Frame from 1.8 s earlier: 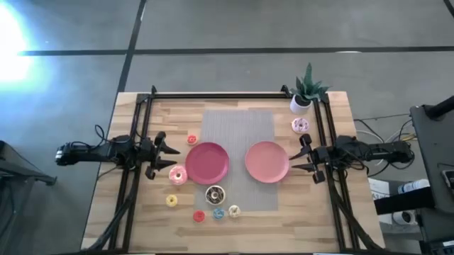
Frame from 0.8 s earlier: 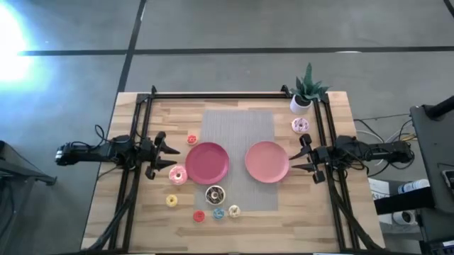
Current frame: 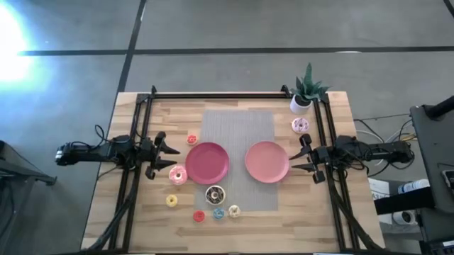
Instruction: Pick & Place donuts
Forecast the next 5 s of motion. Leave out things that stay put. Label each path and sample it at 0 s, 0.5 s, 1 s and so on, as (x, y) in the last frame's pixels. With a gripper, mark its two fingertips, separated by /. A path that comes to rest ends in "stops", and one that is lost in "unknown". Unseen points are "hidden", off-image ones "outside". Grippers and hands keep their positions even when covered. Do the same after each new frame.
robot's right gripper: (291, 166)/(289, 161) (291, 166)/(289, 161) (292, 164)/(290, 161) (291, 137)/(289, 138) (279, 131)/(282, 131) (281, 139)/(293, 139) (288, 132)/(298, 130) (290, 129)/(300, 127) (294, 131)/(299, 129) (289, 128)/(289, 128) (275, 160)/(276, 160)

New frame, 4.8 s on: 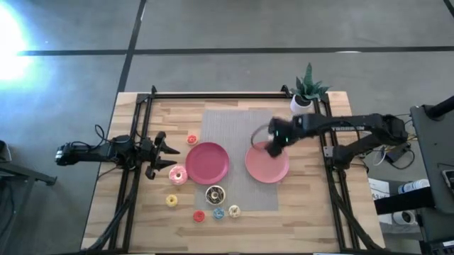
large pink donut: (178, 175) (178, 175) (178, 175) (178, 175) (178, 175) (178, 175) (178, 175) (178, 175) (178, 175) (181, 173) (188, 163)
magenta plate: (207, 163) (207, 163) (207, 163) (207, 163) (207, 163) (207, 163) (207, 163) (207, 163) (207, 163) (210, 162) (216, 159)
robot's left gripper: (180, 154)/(178, 162) (180, 154)/(178, 162) (180, 155)/(178, 162) (180, 153)/(178, 161) (178, 147)/(174, 147) (176, 144)/(177, 145) (170, 163)/(173, 167) (174, 167)/(177, 172) (171, 168)/(175, 173) (175, 170)/(176, 171) (179, 157)/(179, 157)
robot's right gripper: (275, 144)/(275, 144) (277, 167)/(277, 167) (271, 172)/(275, 164) (256, 171)/(260, 161) (250, 169)/(255, 161) (250, 168)/(255, 160) (250, 165)/(255, 157) (251, 165)/(256, 157) (251, 164)/(256, 157) (250, 163)/(255, 155) (243, 158)/(248, 152)

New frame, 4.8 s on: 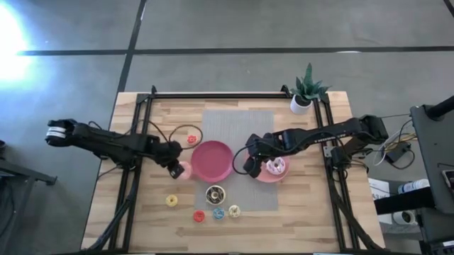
large pink donut: (183, 171) (197, 155) (215, 150) (229, 148) (243, 145) (254, 145) (258, 147) (262, 150) stops
robot's left gripper: (180, 166)/(180, 166) (193, 147)/(193, 147) (212, 144)/(212, 144) (222, 142)/(222, 142) (220, 142)/(221, 145) (203, 137)/(207, 144) (197, 137)/(201, 144) (188, 141)/(191, 147) (190, 155)/(192, 161) (197, 163)/(199, 166) (210, 185)/(214, 189)
robot's right gripper: (247, 162)/(252, 154) (230, 147)/(235, 143) (225, 148)/(231, 142) (227, 151)/(232, 145) (233, 146)/(233, 146) (258, 150)/(259, 150) (262, 153)/(265, 151) (268, 149)/(275, 145) (261, 155)/(267, 149) (278, 159)/(282, 152) (282, 158)/(285, 150)

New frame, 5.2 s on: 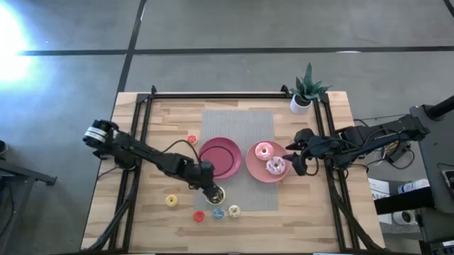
large chocolate donut: (215, 195) (215, 195) (234, 182) (253, 169) (262, 166) stops
robot's left gripper: (211, 185)/(216, 190) (208, 191)/(213, 195) (219, 190)/(219, 190) (248, 159)/(248, 159) (259, 163)/(259, 163) (254, 160)/(258, 163) (245, 151)/(250, 156) (203, 134)/(209, 138) (185, 136)/(191, 138) (187, 135)/(192, 137) (191, 138)/(192, 139)
robot's right gripper: (283, 157)/(286, 149) (282, 155)/(286, 148) (282, 155)/(286, 148) (283, 154)/(286, 147) (287, 150)/(290, 144) (289, 150)/(293, 143) (289, 150)/(293, 144) (288, 152)/(292, 145) (288, 152)/(292, 146) (284, 153)/(289, 148) (283, 154)/(288, 149)

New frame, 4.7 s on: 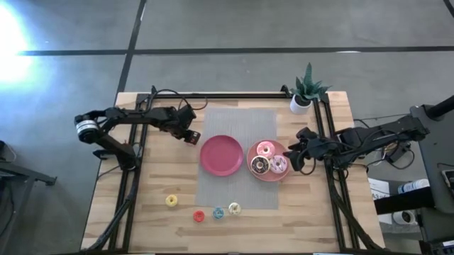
small yellow donut: (172, 200) (172, 200) (172, 200) (172, 200) (172, 200) (172, 200) hidden hidden (209, 170) hidden (212, 162)
robot's left gripper: (188, 136)/(192, 138) (192, 138)/(193, 138) (213, 140)/(213, 140) (211, 143)/(213, 145) (203, 144)/(207, 148) (173, 181)/(175, 187) (170, 196)/(172, 201) (172, 197)/(173, 199) (209, 169)/(209, 169) (212, 160)/(212, 161) (206, 164)/(209, 169)

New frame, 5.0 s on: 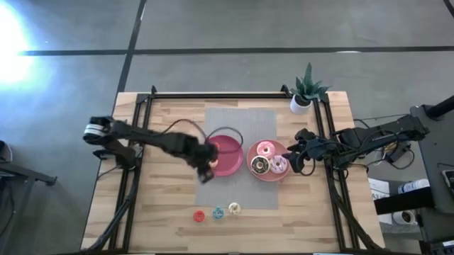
small red donut: (199, 216) (199, 216) (199, 216) (205, 205) (221, 161) hidden hidden hidden hidden (228, 146) (228, 146)
robot's left gripper: (206, 164)/(209, 169) (200, 206)/(201, 212) (198, 210)/(200, 216) (203, 207)/(203, 207) (222, 155)/(222, 155) (227, 146)/(227, 146) (224, 137)/(227, 142) (224, 137)/(227, 142) (216, 183)/(216, 190) (216, 205)/(218, 212) (220, 207)/(222, 212)
robot's right gripper: (283, 155)/(287, 150) (283, 156)/(287, 150) (283, 156)/(287, 150) (283, 156)/(287, 150) (283, 156)/(287, 150) (283, 156)/(287, 150) (283, 156)/(287, 150) (277, 158)/(280, 152) (276, 162)/(279, 156) stops

